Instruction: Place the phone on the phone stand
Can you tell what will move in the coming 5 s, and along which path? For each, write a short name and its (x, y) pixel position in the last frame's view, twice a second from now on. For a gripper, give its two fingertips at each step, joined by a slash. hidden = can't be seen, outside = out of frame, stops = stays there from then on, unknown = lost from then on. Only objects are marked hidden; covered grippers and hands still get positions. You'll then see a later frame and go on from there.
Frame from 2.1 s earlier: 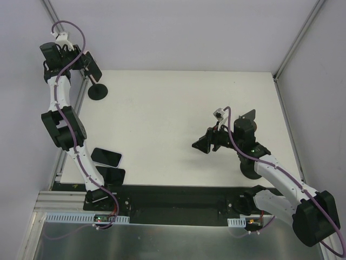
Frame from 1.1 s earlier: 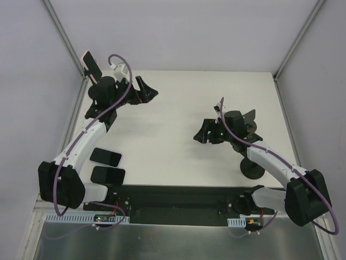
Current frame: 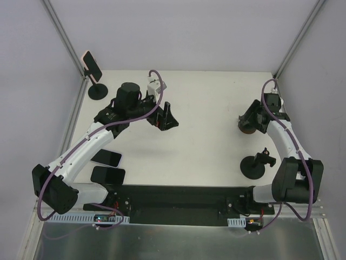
small phone stand with round wooden base: (248, 122) (248, 122) (238, 122) (195, 129) (183, 150) stops
robot's left gripper: (167, 113)/(179, 123) (165, 114)/(178, 124) (164, 113)/(177, 123) (160, 111)/(174, 120) (157, 109)/(171, 118) (132, 109)/(150, 106) (93, 158)/(103, 141) (98, 164)/(106, 148) (100, 164)/(106, 148) (102, 162)/(106, 149) (103, 161)/(107, 148)
robot's right gripper: (245, 119)/(257, 127) (248, 119)/(254, 122) (250, 114)/(250, 114) (189, 130)/(189, 130) (186, 145)/(186, 145) (184, 150)/(189, 140) (184, 136)/(193, 126) (182, 139)/(190, 127) (180, 139)/(188, 127) (180, 139)/(188, 126) (183, 133)/(196, 123)

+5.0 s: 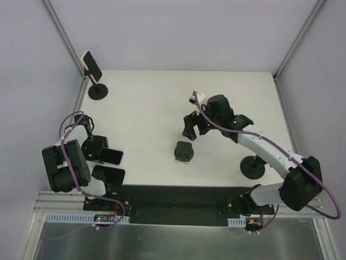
small phone stand with round wooden base: (184, 152) (184, 152) (184, 152) (184, 152) (184, 152) (184, 152) (184, 152) (184, 152) (182, 151) (184, 148) (160, 136)
phone in lavender case: (108, 156) (129, 117) (160, 113) (167, 113) (172, 116) (189, 113) (230, 105) (228, 111) stops
robot's left gripper: (103, 161)/(107, 148) (121, 117)/(130, 108) (155, 110)/(167, 106) (161, 111)/(173, 108) (165, 114)/(177, 112) (158, 110)/(173, 117) (177, 139)/(181, 144) (183, 144)/(185, 147) (181, 136)/(185, 144) (179, 142)/(181, 146) (168, 135)/(168, 135)
robot's right gripper: (183, 133)/(195, 123) (184, 129)/(197, 120) (167, 128)/(177, 118) (169, 125)/(169, 125) (173, 129)/(173, 129) (191, 124)/(192, 124) (225, 117)/(226, 117) (224, 123)/(225, 122) stops

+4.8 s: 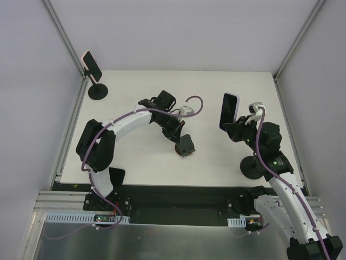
small phone stand with round wooden base: (185, 146) (110, 115) (93, 109) (94, 109) (94, 109) hidden (94, 109) stops
phone in lavender case: (229, 112) (225, 115) (224, 116) (223, 116) (223, 116) (215, 117) (193, 129) (184, 136) (182, 137) (176, 138) (117, 107)
robot's left gripper: (180, 142)/(180, 142) (109, 110)/(109, 110) (89, 104)/(89, 104) (90, 104)/(90, 104) (80, 109)/(91, 104) (112, 95)/(125, 91) (178, 108)/(176, 117) (182, 119)/(180, 122) (180, 125)/(179, 127) (176, 127)/(177, 128) (114, 98)/(115, 98)
robot's right gripper: (225, 124)/(226, 123) (221, 127)/(222, 127) (220, 127)/(221, 127) (219, 128)/(220, 127) (219, 128)/(220, 128) (215, 129)/(216, 129) (190, 144)/(190, 143) (188, 149)/(188, 148) (187, 149)/(187, 149) (185, 151)/(190, 138) (194, 131)/(208, 123)

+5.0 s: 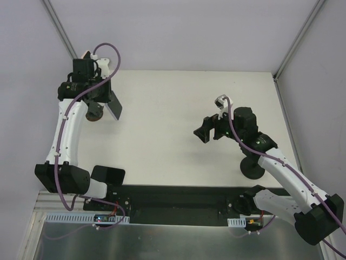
phone in lavender case: (112, 105) (91, 99) (92, 101) (93, 102) (94, 103) (94, 102) (93, 103) (90, 104) stops
robot's left gripper: (111, 97)/(112, 98) (87, 90)/(88, 90) (83, 90)/(84, 90) (86, 92)/(87, 92) (88, 95)/(89, 95) (88, 94)/(89, 94) (88, 95)/(89, 95) (77, 96)/(94, 94) (89, 82)/(110, 83) (140, 94)/(159, 98) (160, 103)/(176, 111)
robot's right gripper: (194, 131)/(208, 123) (193, 136)/(205, 129) (193, 136)/(205, 129) (193, 136)/(205, 128) (192, 136)/(204, 128) (192, 136)/(204, 129) (191, 137)/(203, 129) (191, 136)/(202, 128) (202, 128)/(219, 126) (244, 137)/(265, 144) (256, 157)/(277, 169)

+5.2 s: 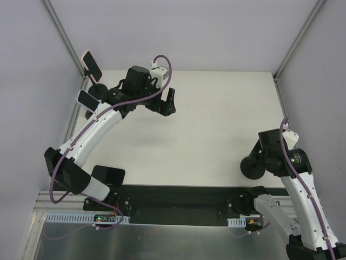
black clamp phone stand: (256, 164) (254, 160) (228, 146) (196, 130) (190, 128) stops
robot's left gripper: (160, 102)/(176, 110) (160, 102)/(176, 111) (158, 103)/(174, 111) (140, 103)/(160, 106) (100, 151)/(114, 135) (101, 183)/(108, 164) (108, 183)/(112, 164) (113, 183)/(115, 166) (113, 182)/(115, 165) (115, 179)/(117, 164) (115, 177)/(117, 163)
robot's right gripper: (256, 158)/(277, 169) (255, 154)/(271, 160) (229, 136)/(245, 138) (196, 122)/(211, 123) (185, 117)/(204, 118) (185, 118)/(203, 117) (192, 116)/(212, 115) (193, 117)/(211, 116) (194, 120)/(212, 119) stops

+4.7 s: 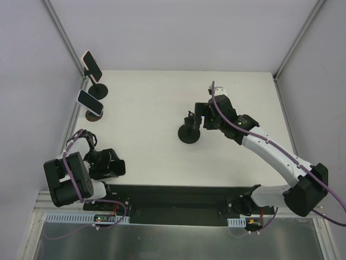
black phone: (108, 169) (107, 168) (111, 159) (117, 146) (127, 141) (137, 145) stops
robot's left gripper: (116, 178)/(117, 164) (114, 176)/(116, 161) (113, 162)/(117, 149) (120, 154)/(127, 142) (125, 147)/(132, 137) (133, 152)/(136, 151) (125, 150)/(141, 143) (128, 144)/(143, 134) (128, 149)/(144, 139) (129, 148)/(144, 139) (131, 146)/(142, 139)

